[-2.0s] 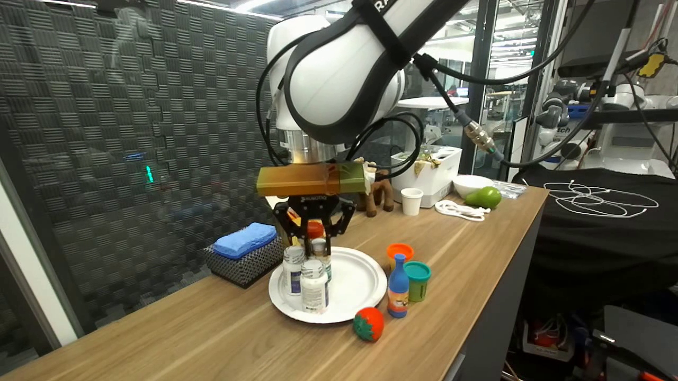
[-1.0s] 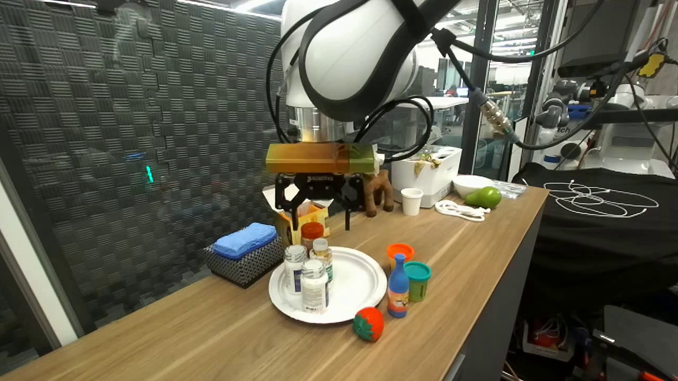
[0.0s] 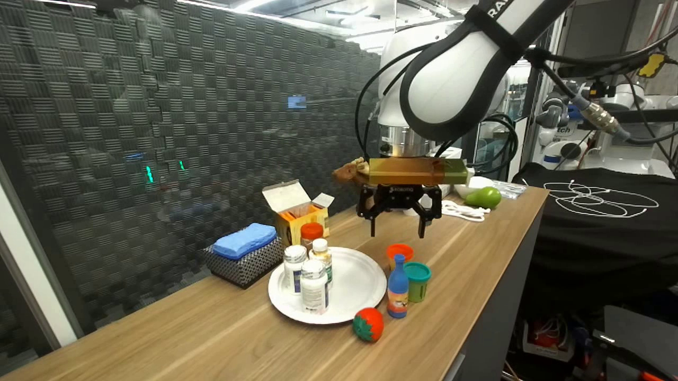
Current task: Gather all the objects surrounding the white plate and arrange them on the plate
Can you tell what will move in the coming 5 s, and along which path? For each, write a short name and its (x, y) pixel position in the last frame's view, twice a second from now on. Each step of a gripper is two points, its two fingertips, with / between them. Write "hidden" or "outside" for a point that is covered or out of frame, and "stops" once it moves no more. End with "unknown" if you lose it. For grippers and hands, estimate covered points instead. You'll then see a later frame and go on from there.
yellow tub with orange lid: (399, 259) (400, 259) (400, 259) (399, 258) (380, 250) (361, 242) (342, 243) (331, 251) stops
gripper: (419, 236)/(375, 235) (421, 248)/(376, 245) (425, 258)/(381, 255) (415, 261)/(389, 259) (408, 230)/(384, 228) (378, 221)/(355, 217) (352, 250)/(332, 243) (340, 255)/(322, 247) (343, 256)/(317, 245) (345, 252)/(313, 239) (353, 218)/(322, 205)

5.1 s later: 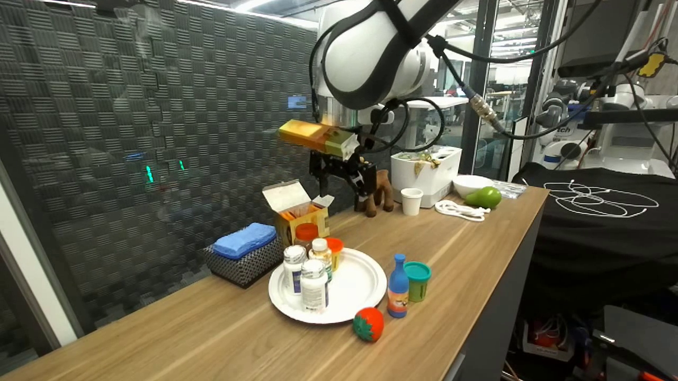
green tub with teal lid: (416, 282) (416, 282) (416, 282) (416, 282) (416, 282) (417, 279) (417, 249) (399, 195) (362, 216) (344, 253) (342, 258)
gripper: (358, 210)/(326, 197) (396, 223)/(355, 210) (437, 276)/(392, 254) (447, 288)/(405, 263) (436, 281)/(396, 255) (433, 293)/(396, 270) (434, 252)/(412, 240) (408, 193)/(386, 181) (370, 223)/(349, 212) (355, 258)/(333, 248) (354, 261)/(331, 252)

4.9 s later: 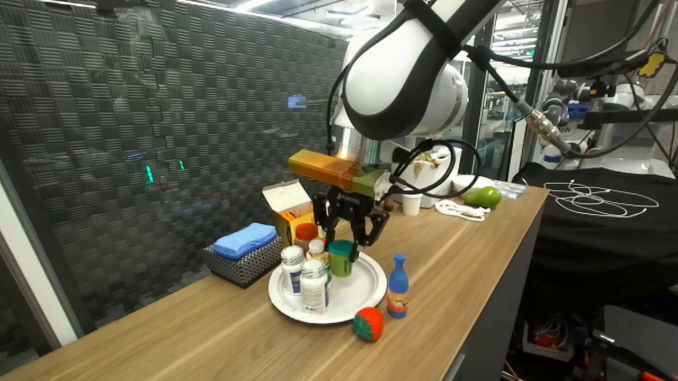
green tub with teal lid: (341, 258) (346, 258) (350, 261) (355, 264) (359, 267) (355, 265) (353, 265) (353, 265) (353, 265) (353, 265) hidden
gripper: (353, 260)/(330, 251) (358, 261)/(335, 252) (364, 253)/(342, 244) (371, 256)/(350, 247) (369, 269)/(348, 260) (366, 268)/(344, 258) (368, 263)/(331, 245) (369, 260)/(330, 240) (369, 259)/(323, 238) (375, 248)/(321, 229) (404, 298)/(337, 296)

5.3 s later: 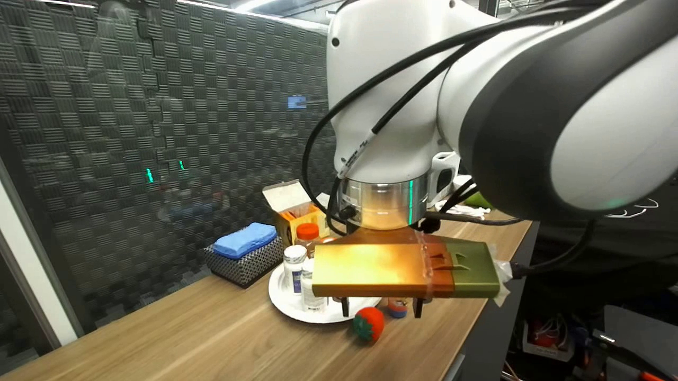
red plush strawberry: (369, 324) (369, 324) (369, 324) (365, 324) (360, 324) (355, 312) (351, 292) (347, 284) (343, 290) stops
gripper: (412, 311)/(347, 311) (402, 320)/(341, 315) (399, 325)/(344, 320) (382, 331)/(352, 328) (379, 332)/(349, 328) (359, 321)/(328, 317) (359, 301)/(330, 295) (359, 287)/(327, 281) (366, 279)/(314, 268) (372, 241)/(325, 228) (412, 195)/(360, 185)

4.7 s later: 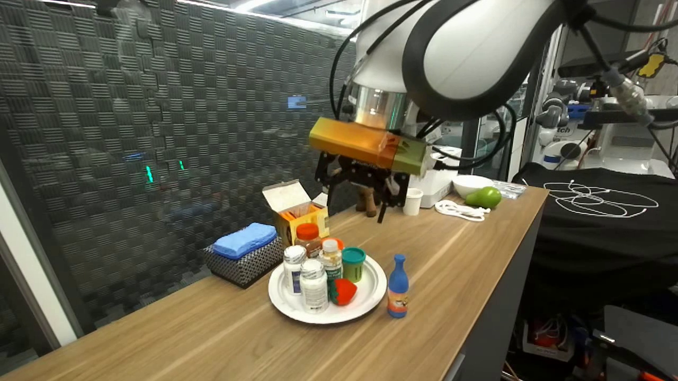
blue toy bottle: (397, 288) (397, 288) (397, 288) (397, 288) (397, 288) (396, 281) (394, 254) (383, 253) (369, 257) (360, 266) (357, 270)
gripper: (378, 220)/(332, 205) (425, 191)/(369, 184) (423, 220)/(367, 215) (423, 260)/(368, 256) (413, 266)/(378, 263) (402, 263)/(390, 262) (400, 226)/(388, 225) (394, 227)/(383, 225) (373, 238)/(362, 237) (364, 252)/(354, 251) (363, 254)/(350, 252)

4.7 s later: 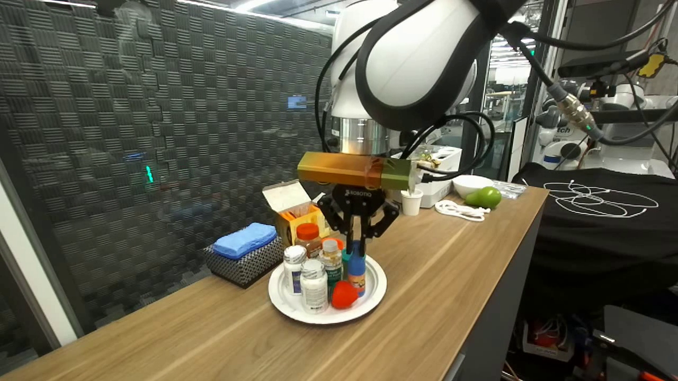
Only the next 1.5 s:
gripper: (361, 254)/(351, 252) (370, 253)/(343, 249) (386, 220)/(335, 215) (419, 162)/(360, 167)

